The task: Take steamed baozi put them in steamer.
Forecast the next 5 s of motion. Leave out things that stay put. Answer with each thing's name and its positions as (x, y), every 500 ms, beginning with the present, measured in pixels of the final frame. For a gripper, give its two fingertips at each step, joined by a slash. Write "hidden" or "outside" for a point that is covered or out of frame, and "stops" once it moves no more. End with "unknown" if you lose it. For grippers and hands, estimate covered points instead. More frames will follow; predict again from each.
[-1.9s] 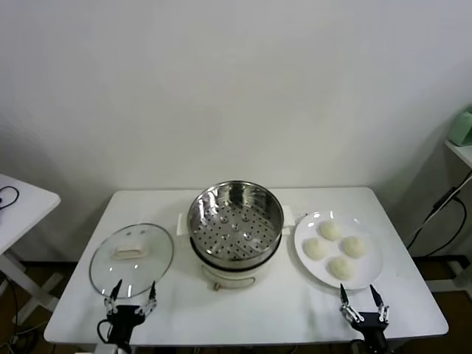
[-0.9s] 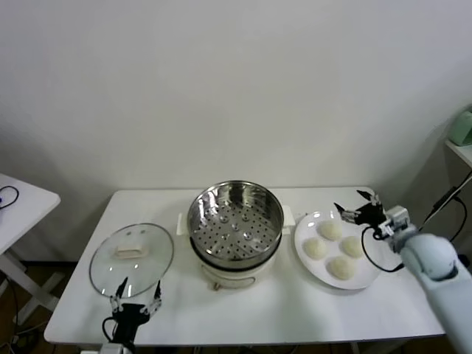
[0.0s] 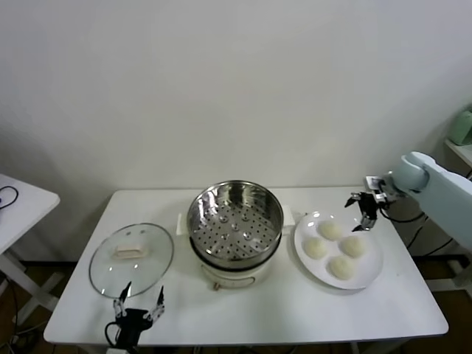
white baozi: (330, 230) (330, 230) (329, 230) (328, 230) (311, 212) (283, 182) (261, 171) (246, 187) (232, 204) stops
robot's right gripper: (342, 209)/(348, 233) (333, 216)/(342, 238) (327, 216)/(335, 237) (326, 221)/(334, 239) (328, 216)/(333, 228) (292, 163)/(302, 174) (233, 177)/(249, 183) (228, 202)/(243, 204) (221, 199)/(242, 203) (230, 182)/(257, 192) (289, 184)/(311, 205)

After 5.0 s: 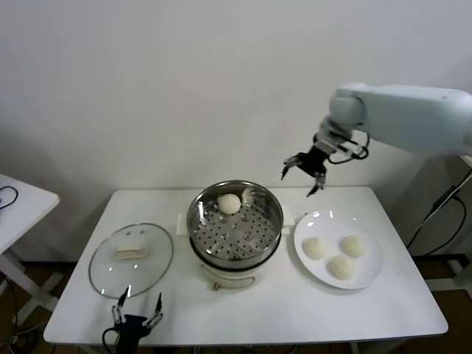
white baozi: (316, 249) (316, 249) (316, 249) (315, 248) (314, 248) (303, 213) (277, 196) (227, 205) (215, 214) (211, 222) (209, 226)
robot's left gripper: (127, 289)/(158, 294) (125, 291)/(156, 295) (123, 294)/(155, 298) (123, 295)/(154, 299) (120, 295)/(151, 299) (117, 293)/(149, 297) (121, 291)/(152, 296) stops
robot's right gripper: (289, 184)/(311, 205) (321, 221)/(331, 247) (319, 235)/(326, 260) (314, 235)/(320, 258) (315, 237)/(319, 253) (314, 203)/(320, 219) (261, 179)/(268, 197) (218, 197)/(224, 215) (207, 214)/(214, 230) (205, 209)/(214, 233) (257, 195)/(270, 219)

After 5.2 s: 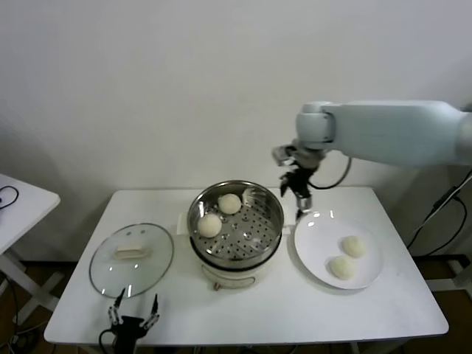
white baozi: (341, 268) (341, 268) (341, 268) (341, 268) (342, 258) (316, 212) (284, 225) (253, 238) (234, 246) stops
robot's right gripper: (291, 202)/(305, 226) (333, 238)/(346, 265) (340, 252)/(350, 279) (341, 258)/(349, 280) (339, 248)/(347, 267) (306, 202)/(321, 221) (251, 220)/(273, 230) (227, 244)/(249, 248) (218, 241)/(247, 245) (281, 199)/(308, 216) (347, 213)/(364, 238)

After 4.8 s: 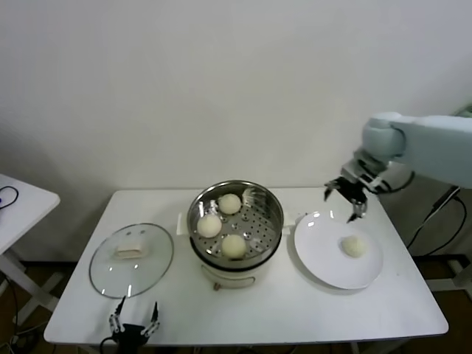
white baozi: (354, 246) (354, 246) (354, 246) (354, 246) (350, 233) (318, 196) (272, 197) (261, 215) (258, 220) stops
robot's left gripper: (124, 298)/(154, 303) (125, 302)/(155, 307) (125, 303)/(155, 309) (125, 304)/(155, 310) (124, 303)/(154, 309) (123, 301)/(153, 306) (122, 300)/(153, 305) (120, 301)/(150, 306) (117, 300)/(147, 305) (114, 293)/(145, 298) (113, 287)/(144, 291)
robot's right gripper: (329, 204)/(350, 227) (356, 225)/(369, 250) (357, 233)/(367, 258) (353, 236)/(360, 257) (352, 229)/(358, 245) (314, 182)/(321, 199) (268, 192)/(276, 210) (260, 210)/(267, 227) (255, 208)/(264, 233) (265, 181)/(270, 210) (301, 161)/(287, 188)

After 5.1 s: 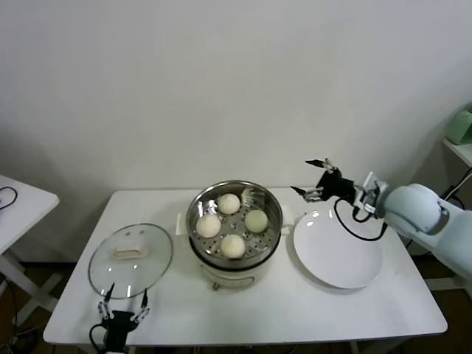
round glass lid: (131, 260) (131, 260) (131, 260) (131, 260) (131, 260) (132, 259) (128, 254) (121, 240) (124, 222) (163, 216) (198, 214)
robot's left gripper: (112, 286)/(143, 290) (110, 281)/(141, 285) (92, 266)/(123, 272) (109, 249)/(128, 261) (119, 239)/(131, 252) (124, 235)/(131, 245) (126, 237)/(127, 239) (121, 228)/(122, 229) (112, 198)/(114, 200) (147, 185)/(148, 187) (198, 192)/(199, 193)
robot's right gripper: (307, 161)/(291, 186) (338, 176)/(313, 191) (380, 239)/(351, 245) (392, 260)/(362, 261) (397, 266)/(367, 265) (398, 269)/(368, 267) (401, 269)/(371, 266) (400, 268)/(370, 265) (397, 270)/(367, 267) (392, 274)/(362, 272) (393, 274)/(363, 273)

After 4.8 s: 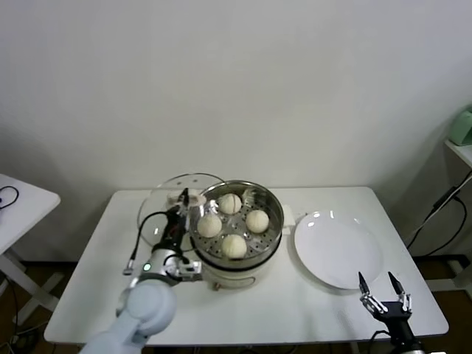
round glass lid: (187, 213) (215, 216) (235, 219) stops
robot's left gripper: (180, 189)/(181, 191) (217, 191)/(217, 193) (233, 194)/(234, 196) (239, 197)/(239, 199) (236, 195)/(236, 197) (236, 198)/(236, 200) (232, 195)/(233, 202) (222, 189)/(229, 208) (206, 196)/(230, 216) (145, 215)/(177, 225) (99, 239)/(131, 240)
robot's right gripper: (393, 274)/(363, 273) (394, 274)/(364, 273) (394, 274)/(364, 273) (394, 275)/(364, 273) (392, 275)/(362, 273) (392, 274)/(363, 272) (392, 274)/(362, 272) (389, 276)/(360, 274) (386, 275)/(357, 274) stops

